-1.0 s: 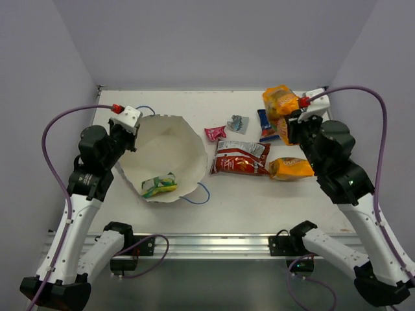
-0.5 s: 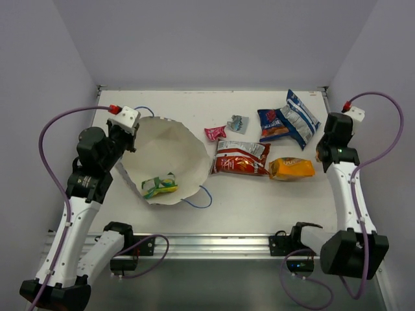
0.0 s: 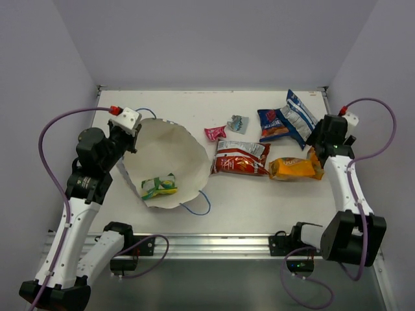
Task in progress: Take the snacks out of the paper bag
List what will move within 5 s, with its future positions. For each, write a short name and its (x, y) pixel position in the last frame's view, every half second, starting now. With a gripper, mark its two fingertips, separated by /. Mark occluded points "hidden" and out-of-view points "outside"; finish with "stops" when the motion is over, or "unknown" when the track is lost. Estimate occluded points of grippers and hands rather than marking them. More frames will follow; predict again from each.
checkered paper bag: (164, 163) (164, 165) (162, 167) (163, 170) (163, 174) (163, 175) (164, 174) (160, 172) (156, 164) (155, 151) (152, 146)
green snack packet: (159, 186) (158, 186) (156, 187) (156, 188) (158, 185) (161, 181) (162, 179) (162, 179) (179, 170) (217, 153) (230, 164)
robot's left gripper: (140, 125)/(140, 125) (143, 126)/(143, 126) (151, 127)/(151, 127) (152, 130)/(152, 130) (154, 132)/(154, 132) (154, 132)/(154, 132) (154, 132)/(154, 132) (151, 131)/(151, 131) (145, 129)/(146, 129) (139, 127)/(139, 127) (132, 127)/(132, 128)
robot's right gripper: (316, 141)/(334, 152) (256, 125)/(280, 121) (180, 186)/(188, 160) (157, 199)/(158, 172) (158, 211)/(157, 186) (154, 203)/(154, 183) (157, 188)/(157, 187) (158, 180)/(158, 180) (167, 168)/(167, 167) (218, 135)/(219, 134) (228, 156)/(228, 156)

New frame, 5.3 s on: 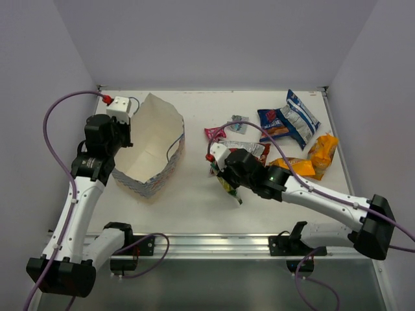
checkered paper bag: (149, 148) (150, 147) (151, 138) (140, 114) stops
green snack packet: (226, 183) (225, 196) stops
robot's left gripper: (129, 128)/(129, 128) (127, 129)/(127, 129) (124, 116)/(124, 116) (107, 102)/(112, 100) (91, 103)/(115, 96) (82, 111)/(114, 109) (71, 132)/(105, 129) (72, 133)/(106, 130) (77, 133)/(109, 130) stops
robot's right gripper: (224, 174)/(224, 174) (199, 205)/(208, 184) (225, 171)/(243, 151) (239, 174)/(260, 156) (242, 171)/(264, 154) (272, 146)/(300, 139) (301, 144)/(329, 140) (311, 148)/(339, 145) (311, 148)/(339, 144) (311, 149)/(339, 144) (313, 150)/(341, 145)

